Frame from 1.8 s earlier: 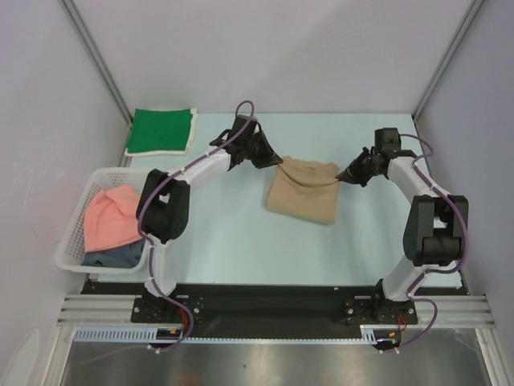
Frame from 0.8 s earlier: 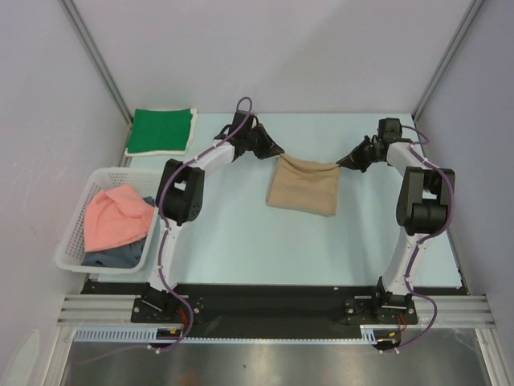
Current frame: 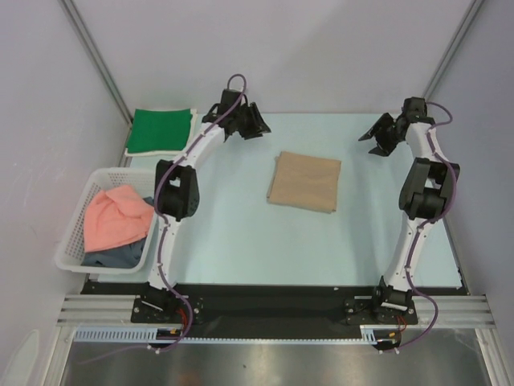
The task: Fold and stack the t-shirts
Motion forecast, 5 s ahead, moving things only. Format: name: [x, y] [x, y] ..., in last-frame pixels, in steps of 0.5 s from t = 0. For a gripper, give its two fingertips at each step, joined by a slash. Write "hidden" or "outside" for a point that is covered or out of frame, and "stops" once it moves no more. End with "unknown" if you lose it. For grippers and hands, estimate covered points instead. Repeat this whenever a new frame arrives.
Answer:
robot's left gripper: [263, 134]/[270, 131] [297, 158]/[301, 156] [291, 162]/[294, 160] [283, 149]/[288, 144] [294, 157]/[297, 155] [296, 183]/[298, 180] [279, 190]/[284, 187] [227, 177]/[239, 173] [211, 201]/[221, 195] [194, 202]/[205, 192] [199, 200]/[211, 185]
robot's right gripper: [359, 141]/[368, 152] [332, 166]/[335, 172] [326, 161]/[326, 165] [337, 149]/[339, 153] [328, 158]/[330, 160] [311, 193]/[311, 194] [337, 199]/[339, 202] [310, 191]/[335, 191] [283, 228]/[288, 202] [273, 209]/[274, 191] [279, 195]/[280, 188]

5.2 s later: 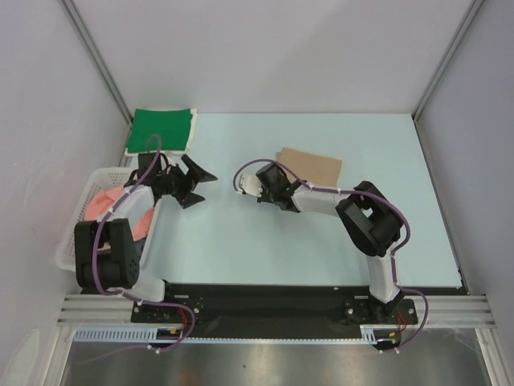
tan t-shirt: [306, 180] [306, 180] [307, 180] [308, 180] [303, 179] [284, 173] [236, 152] [210, 138] [201, 130] [192, 121] [184, 118]
robot's left gripper: [205, 198]/[216, 179] [256, 188]/[265, 169] [279, 180]/[287, 161] [282, 171]/[291, 157] [289, 164]/[289, 164] [267, 160]/[267, 160] [220, 118]/[220, 118] [204, 108]/[204, 108] [190, 96]/[190, 96] [186, 94]/[186, 94] [176, 91]/[176, 91]
robot's right gripper: [279, 190]/[279, 190] [285, 182]/[285, 182] [290, 180]/[290, 179] [291, 177]/[292, 177] [289, 180]/[293, 176] [318, 181]/[343, 170] [317, 197]/[343, 188] [303, 200]/[328, 189] [293, 206]/[316, 194] [284, 203]/[307, 190] [279, 203]/[302, 189]

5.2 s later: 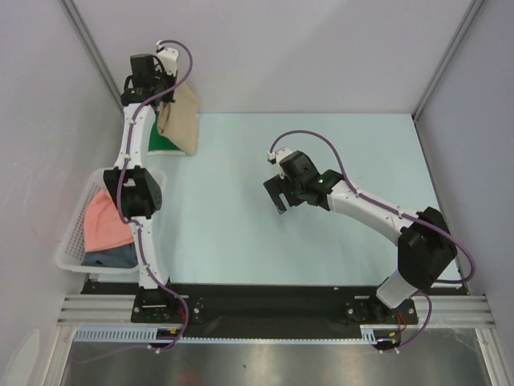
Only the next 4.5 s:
tan t-shirt: [180, 117] [177, 116] [172, 116] [173, 126] [173, 125] [168, 127] [164, 129] stops
robot's left gripper: [172, 91]/[172, 91] [168, 89]/[168, 89] [164, 90]/[164, 90] [165, 99]/[165, 99] [159, 99]/[159, 99] [152, 103]/[152, 103] [132, 105]/[150, 105] [140, 120]/[164, 113] [221, 189]/[238, 193] [222, 224]/[219, 238]
robot's right gripper: [278, 205]/[300, 191] [274, 201]/[297, 188] [268, 199]/[290, 185] [267, 200]/[288, 186] [266, 203]/[287, 189] [259, 201]/[280, 186] [258, 202]/[279, 188] [277, 200]/[302, 194] [309, 224]/[324, 235] [313, 231]/[321, 245]

